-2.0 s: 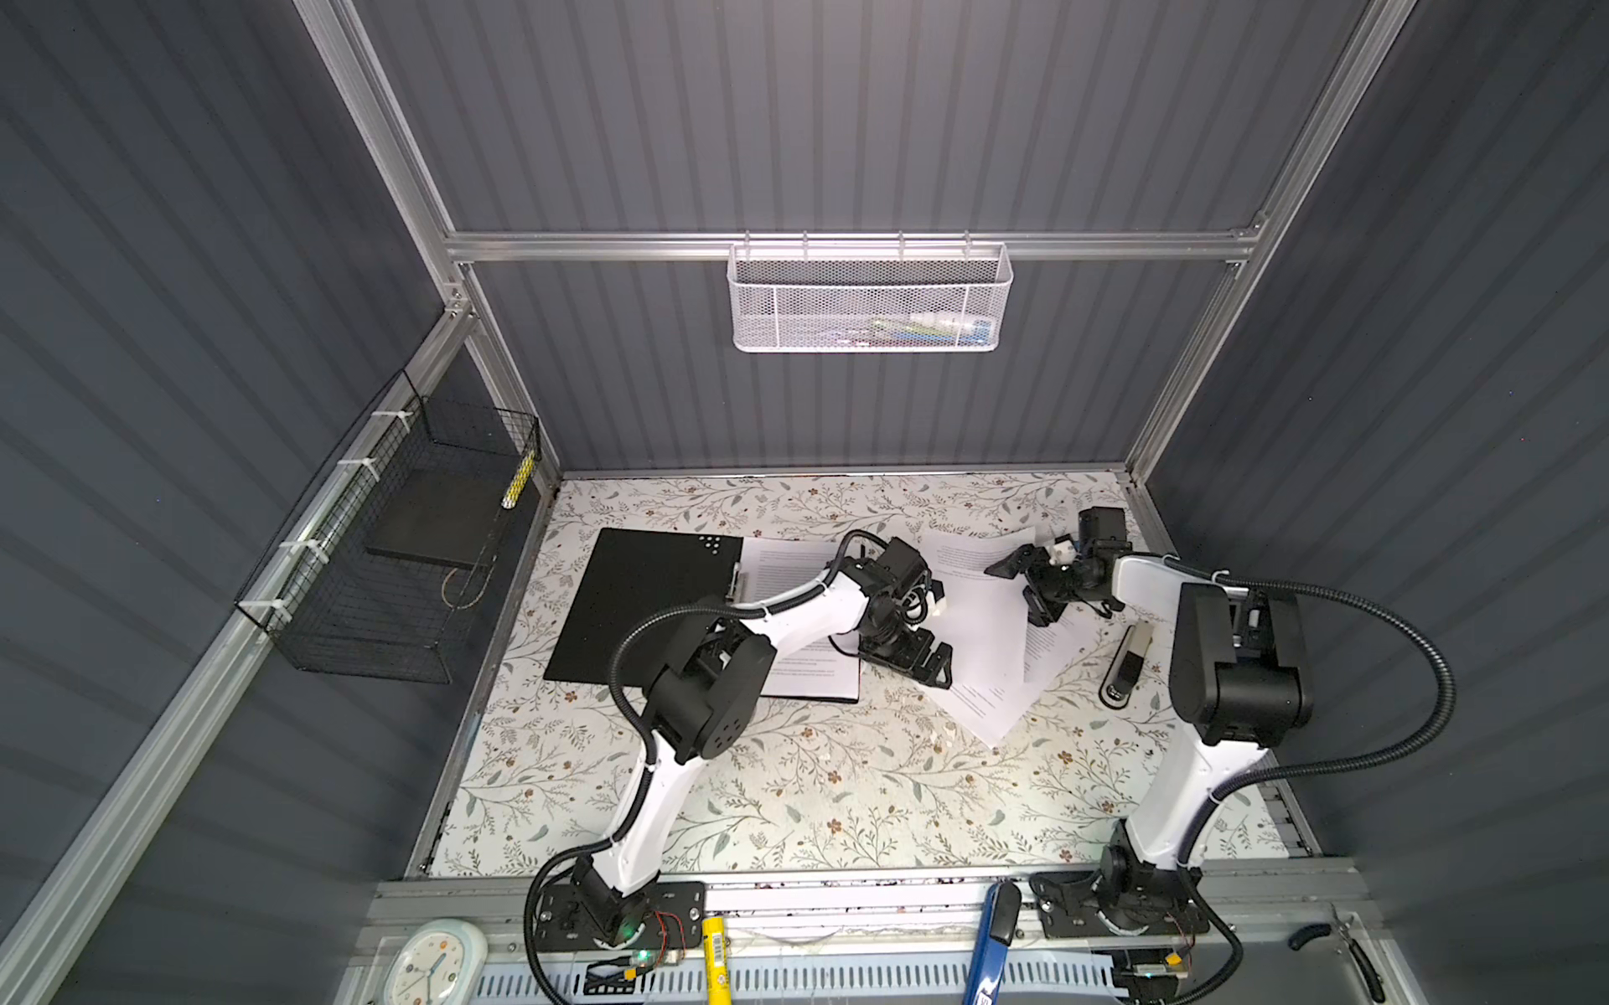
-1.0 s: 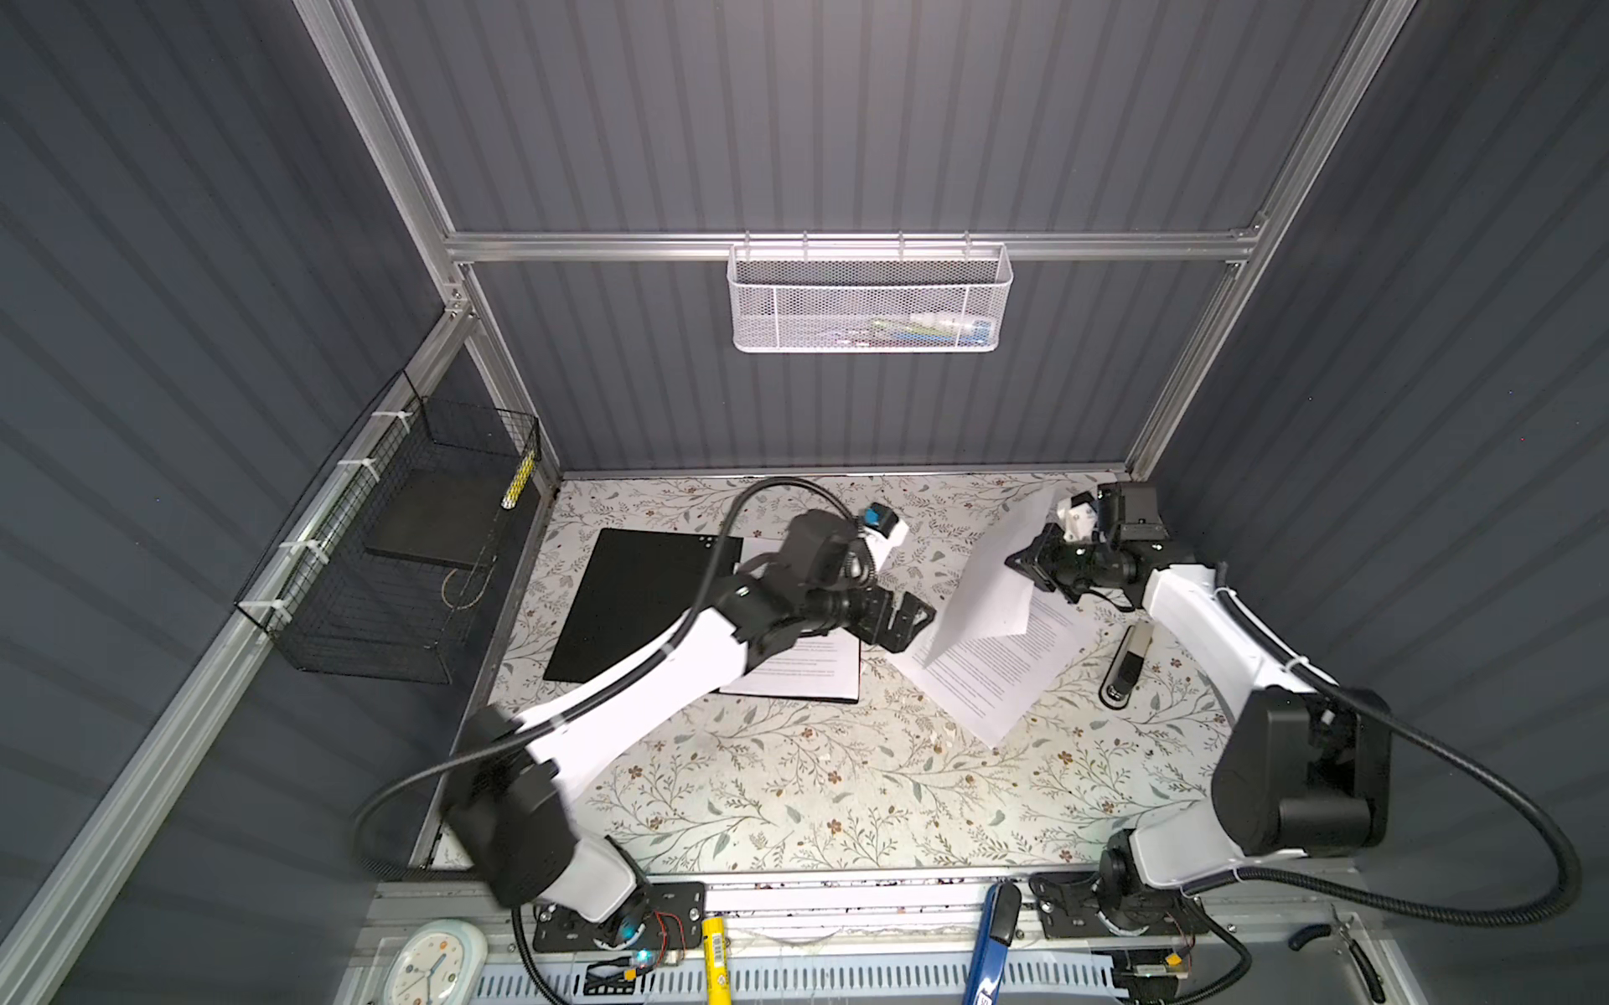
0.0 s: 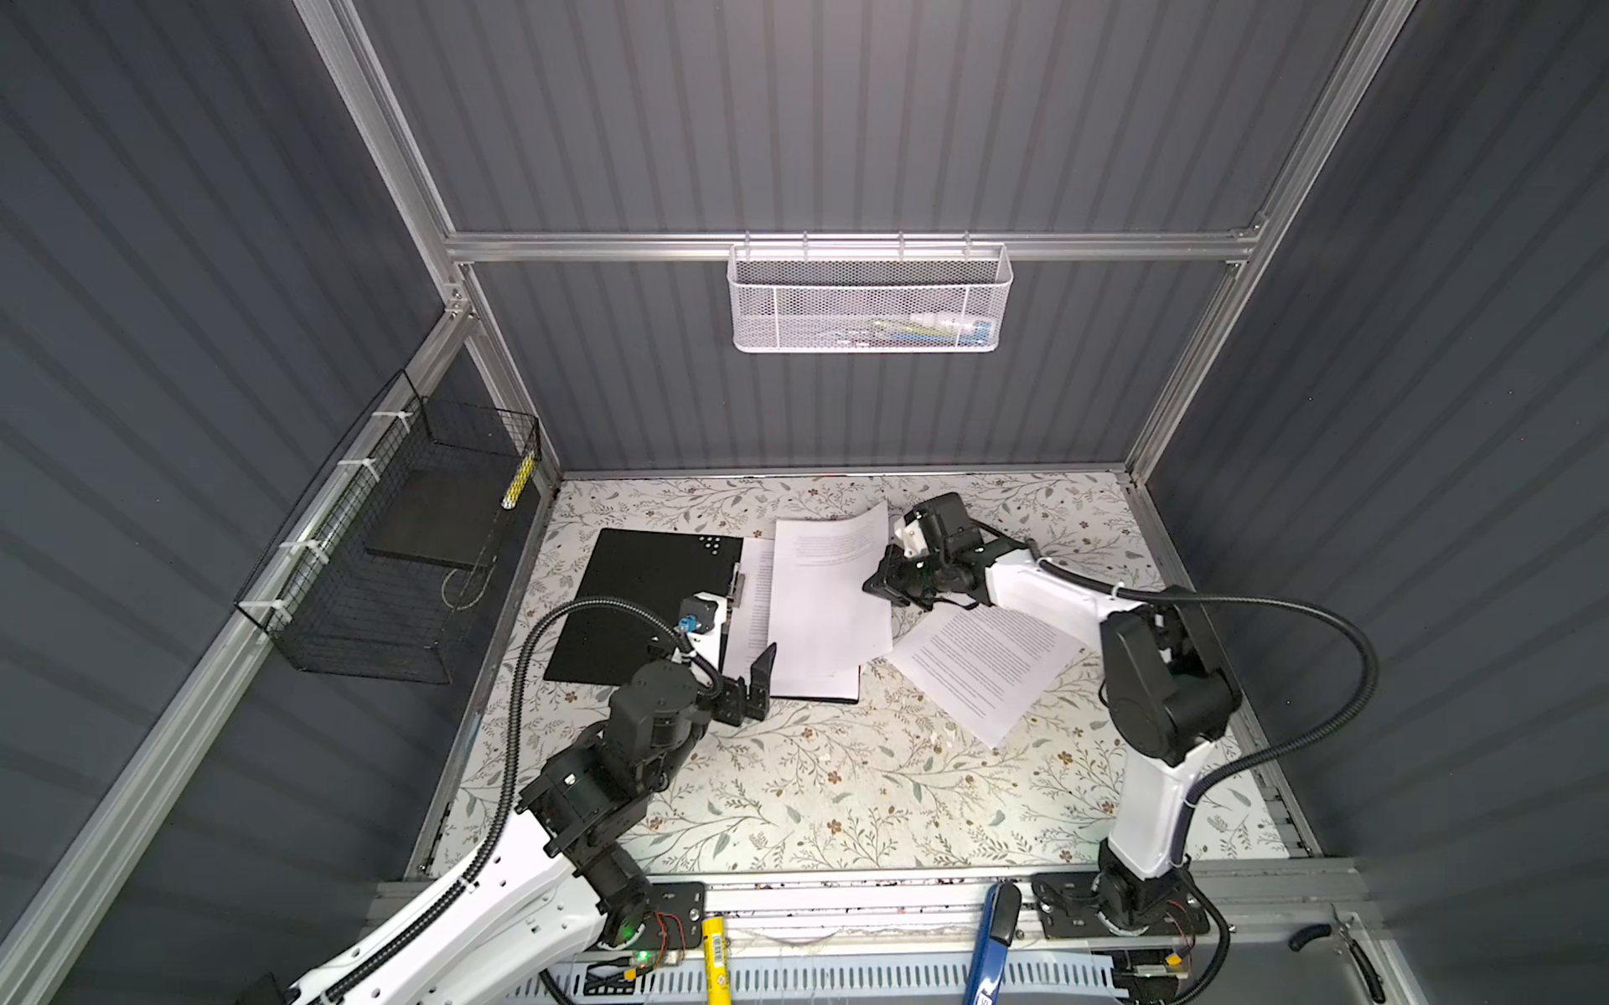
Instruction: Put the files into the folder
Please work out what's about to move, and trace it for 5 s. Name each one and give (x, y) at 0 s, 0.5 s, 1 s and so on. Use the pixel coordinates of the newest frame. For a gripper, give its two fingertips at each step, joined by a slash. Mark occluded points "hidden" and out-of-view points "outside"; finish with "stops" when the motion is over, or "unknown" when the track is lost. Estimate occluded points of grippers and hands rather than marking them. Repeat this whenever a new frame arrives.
white printed paper sheet: (830, 593) (802, 606) stops
robot's left gripper: (704, 627)/(774, 647) (722, 634)/(789, 659) (724, 634)/(791, 660) (727, 635)/(793, 662) (730, 636)/(795, 664) (732, 637)/(797, 665) (732, 637)/(797, 665) (772, 645)/(831, 678) (909, 669)/(957, 703) (936, 666)/(984, 695) (927, 663)/(975, 693)
robot's right gripper: (863, 585)/(864, 586) (829, 593)/(831, 594) (820, 595)/(821, 596) (816, 595)/(817, 595) (815, 602)/(817, 603) (811, 600)/(820, 606) (808, 595)/(855, 617) (902, 588)/(958, 605) (1017, 599)/(1065, 636) (1028, 607)/(1074, 645) (1021, 612)/(1066, 651)

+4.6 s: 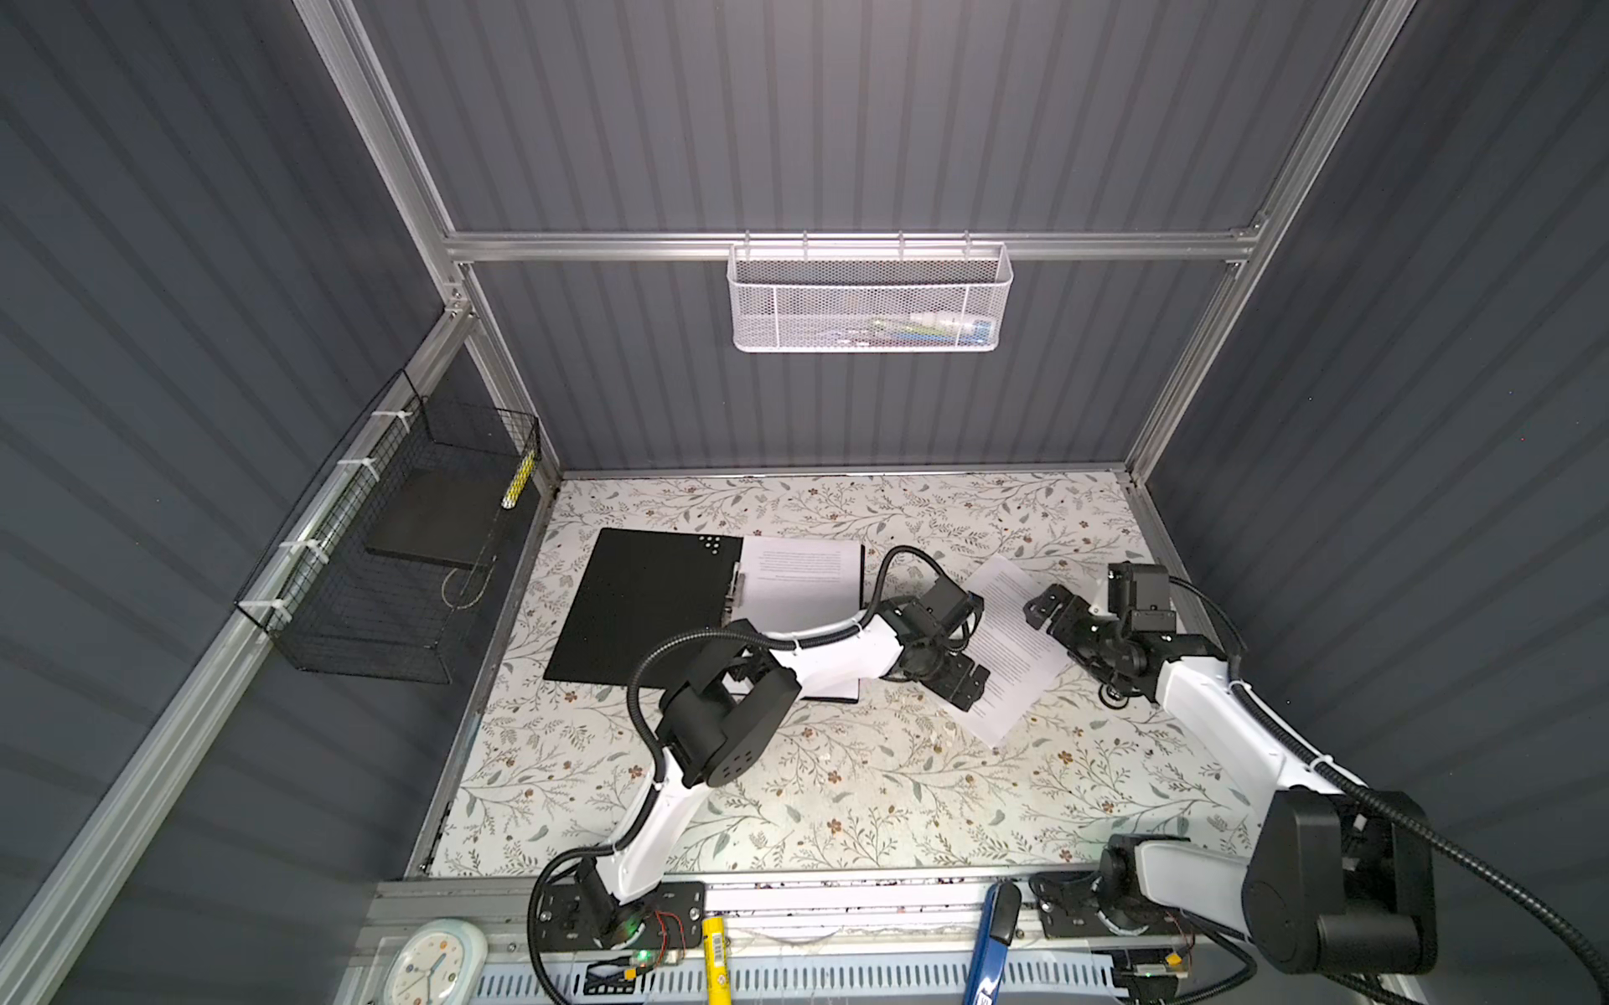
white printed paper sheet: (993, 651) (976, 652) (960, 653) (953, 653) (950, 653) (943, 646) (940, 641) (947, 630) (930, 593) (881, 540) (839, 579)
robot's left gripper: (934, 665)/(982, 695) (917, 665)/(966, 695) (887, 674)/(938, 700) (885, 672)/(936, 698) (886, 674)/(936, 699) (888, 675)/(937, 700) (891, 673)/(940, 698) (891, 673)/(941, 697) (888, 629)/(942, 654) (720, 632)/(789, 657) (687, 641)/(758, 664)
robot's right gripper: (1027, 607)/(1074, 646) (1019, 605)/(1065, 644) (1011, 602)/(1057, 641) (1008, 589)/(1052, 628) (1002, 594)/(1044, 636) (973, 590)/(1013, 631) (952, 604)/(982, 647) (961, 628)/(967, 637) (970, 606)/(971, 608) (838, 528)/(839, 529) (821, 555)/(823, 556)

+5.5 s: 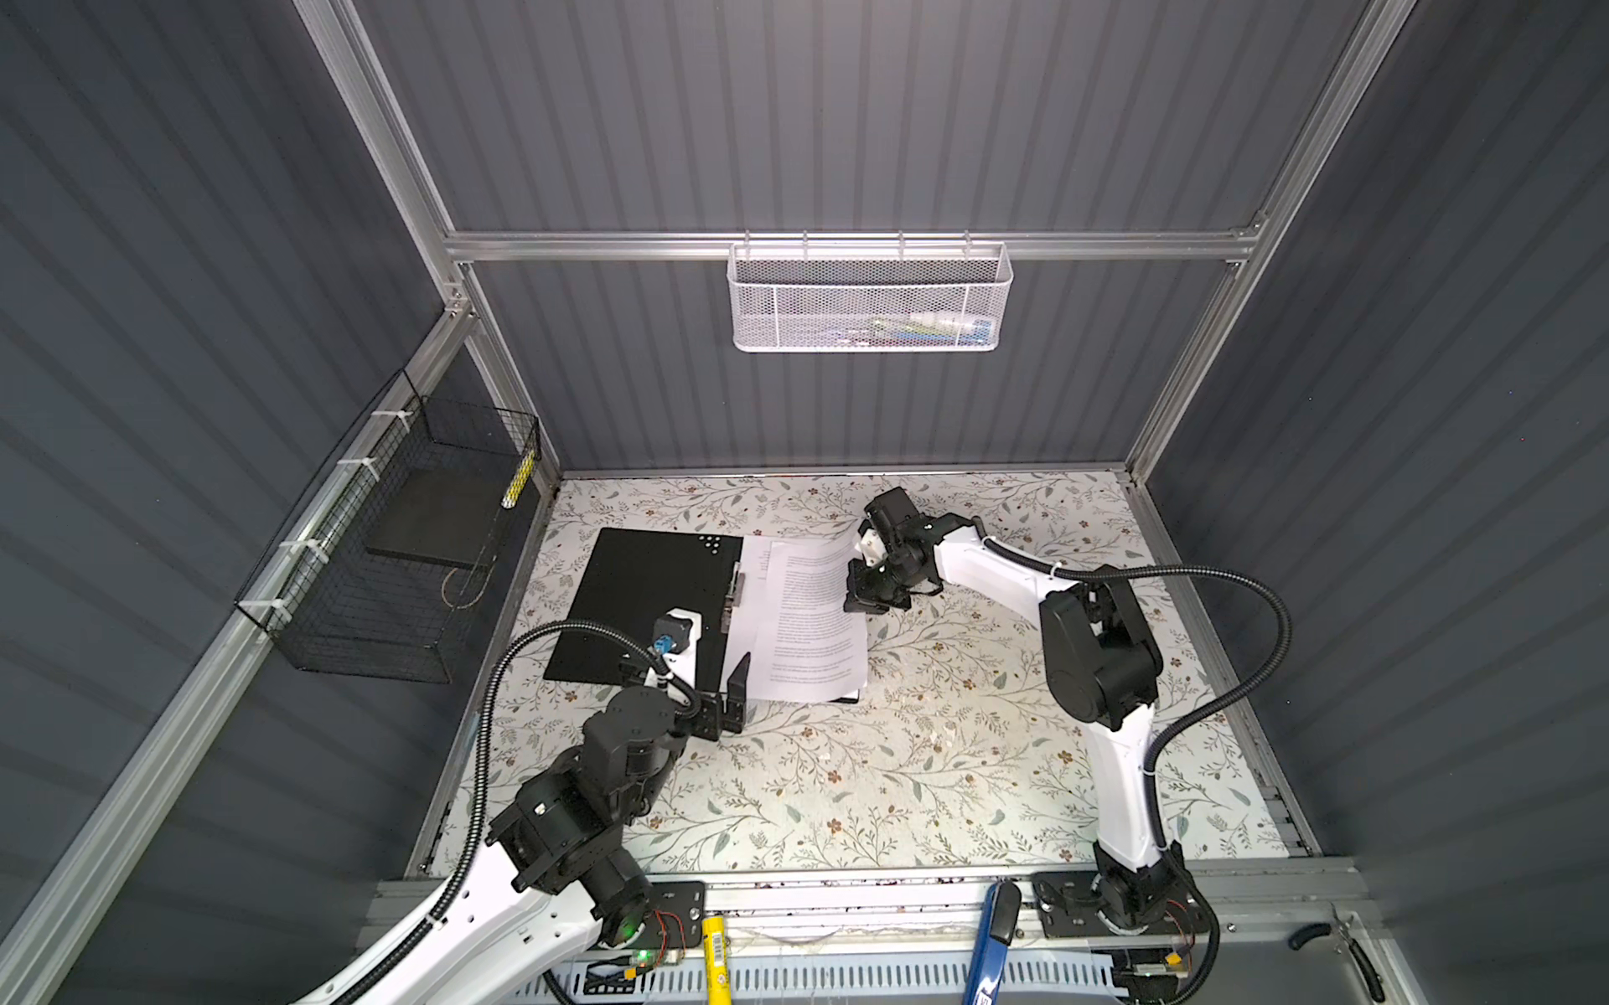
white printed paper sheet: (797, 618) (795, 613) (795, 613) (795, 613) (795, 613) (795, 615) (795, 616) (795, 616) (795, 616) (829, 624) (904, 644)
blue folder with black interior: (716, 616) (716, 616) (716, 616) (716, 616) (716, 616) (716, 616) (716, 616) (716, 616) (716, 616) (749, 624) (819, 652)
robot's left gripper: (676, 639)/(749, 658) (688, 637)/(760, 657) (689, 638)/(761, 659) (691, 638)/(762, 660) (693, 639)/(763, 661) (695, 639)/(765, 662) (703, 640)/(770, 659) (685, 601)/(739, 583) (713, 602)/(759, 584) (750, 617)/(795, 603) (830, 644)/(879, 634)
robot's right gripper: (843, 609)/(845, 609) (827, 596)/(829, 597) (818, 596)/(820, 597) (815, 598)/(817, 599) (814, 600)/(815, 600) (807, 597)/(823, 602) (830, 597)/(872, 607) (903, 619)/(952, 637) (928, 656)/(973, 676) (948, 644)/(989, 671) (978, 643)/(1019, 675)

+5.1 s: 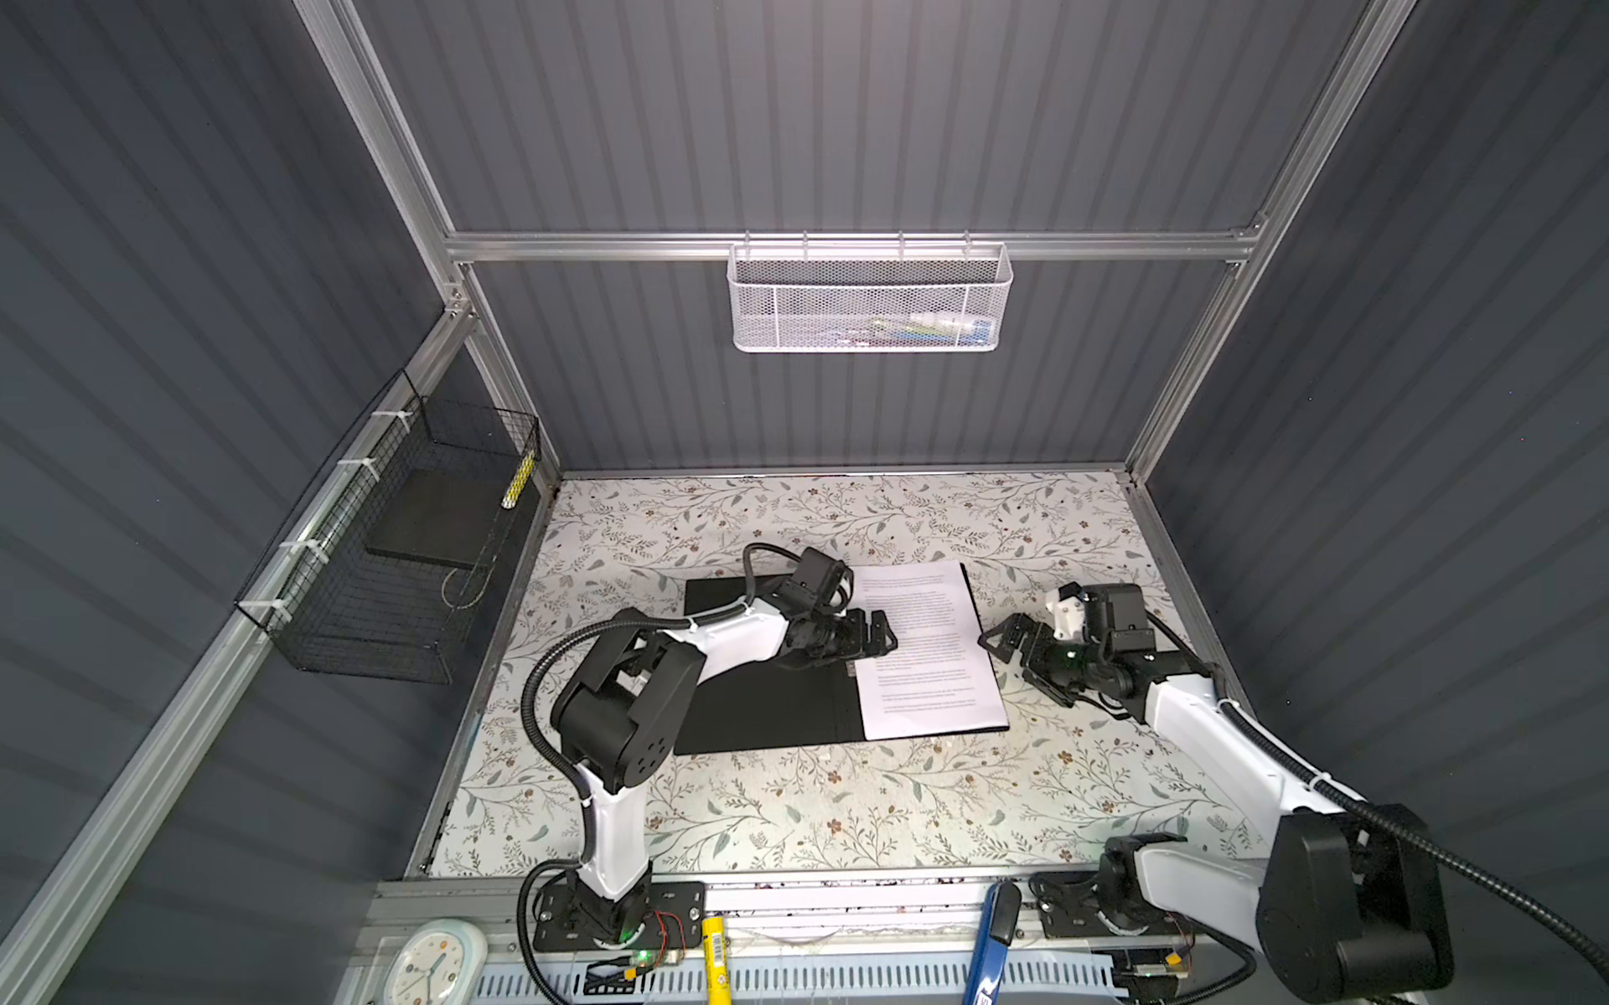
white printed paper sheet: (920, 648) (970, 646) stops
blue folder with black interior: (835, 658) (882, 658) stops
robot's left gripper: (844, 651)/(895, 642) (875, 640)/(927, 630) (791, 671)/(835, 649) (786, 691)/(828, 666) (784, 697)/(826, 674) (785, 695)/(827, 672) (786, 691)/(828, 669) (788, 693)/(830, 671) (775, 689)/(821, 670) (767, 698)/(816, 682) (767, 698)/(816, 683)
robot's right gripper: (981, 640)/(1022, 673) (978, 615)/(1019, 647) (888, 568)/(927, 586) (861, 575)/(899, 590) (852, 581)/(889, 597) (844, 582)/(878, 599) (840, 581)/(874, 597) (851, 590)/(887, 605) (913, 576)/(956, 609) (897, 628)/(911, 651) (893, 629)/(897, 638)

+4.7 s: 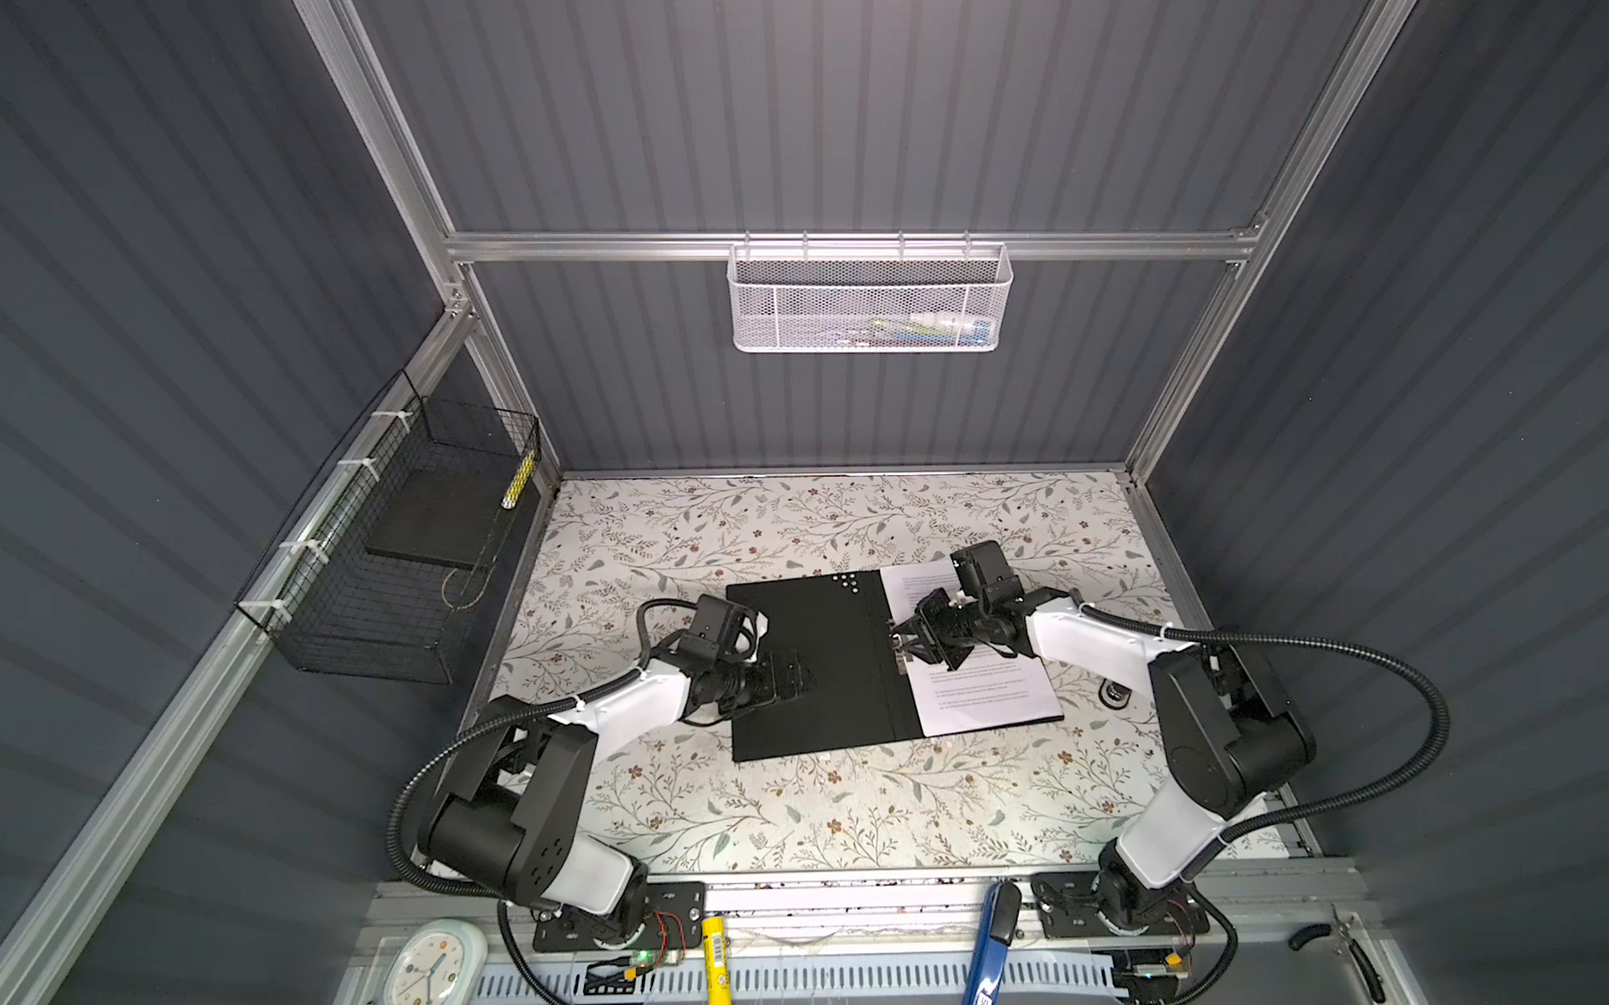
white printed paper sheet: (970, 646) (970, 646) (970, 646) (970, 646) (965, 642) (946, 630) stops
blue folder with black interior: (882, 658) (882, 658) (882, 658) (882, 658) (877, 654) (861, 644) stops
robot's left gripper: (767, 698)/(816, 683) (767, 698)/(816, 683) (767, 698)/(816, 683) (767, 697)/(816, 682) (766, 698)/(815, 682) (735, 689)/(780, 661) (721, 688)/(766, 656) (721, 685)/(765, 650) stops
robot's right gripper: (893, 630)/(901, 646) (894, 629)/(897, 636) (895, 628)/(900, 637) (894, 633)/(897, 639) (895, 637)/(897, 639) (878, 618)/(879, 620) (877, 629)/(878, 631) (884, 646)/(885, 647) stops

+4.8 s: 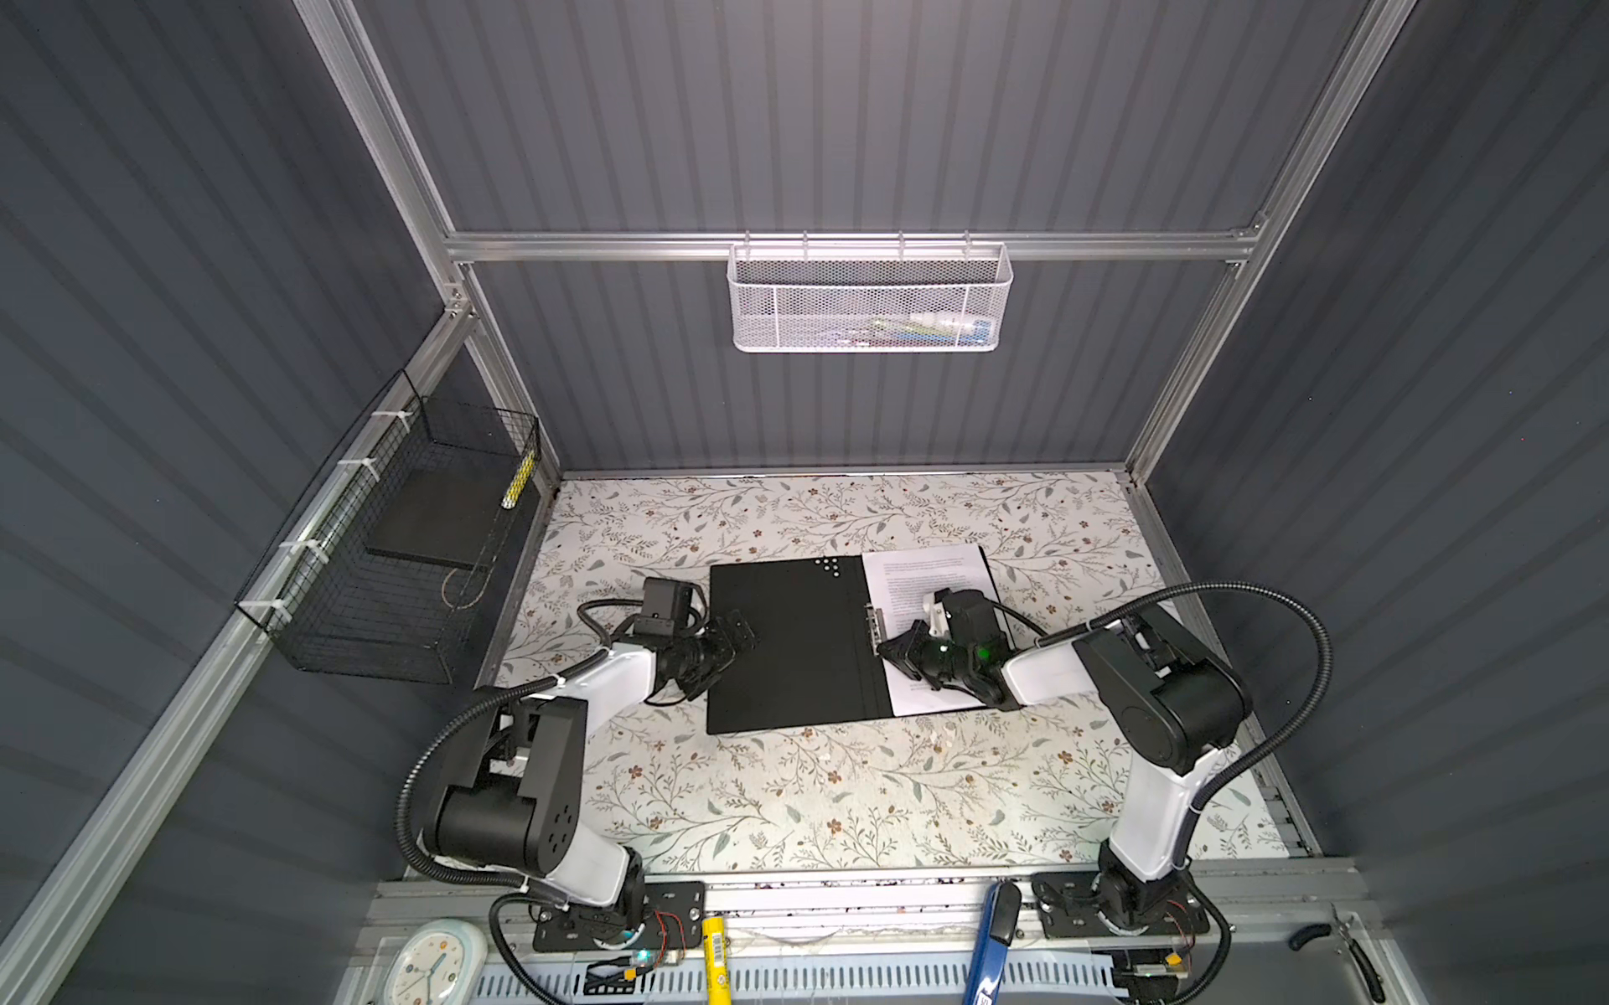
white printed paper sheet: (943, 631) (941, 627) (940, 624) (940, 623) (940, 623) (940, 621) (948, 608) (907, 609) (895, 611) hidden hidden
blue folder with black interior: (857, 638) (855, 636) (855, 636) (855, 636) (855, 636) (855, 633) (870, 606) (882, 592) (891, 601) stops
robot's left gripper: (718, 677)/(760, 642) (718, 675)/(760, 641) (719, 675)/(762, 642) (689, 668)/(739, 639) (697, 681)/(747, 655) (713, 659)/(758, 634) (727, 598)/(765, 571) (846, 579)/(881, 565) (944, 643)/(985, 633) (648, 597)/(709, 576) (577, 661)/(634, 631)
robot's right gripper: (883, 657)/(885, 658) (878, 647)/(879, 648) (872, 653)/(880, 660) (907, 620)/(956, 641) (981, 626)/(1031, 654) (970, 612)/(1014, 642) (975, 606)/(1018, 637) (924, 612)/(965, 643) (1047, 555)/(1081, 600) (1080, 601)/(1136, 632) (1073, 611)/(1134, 631)

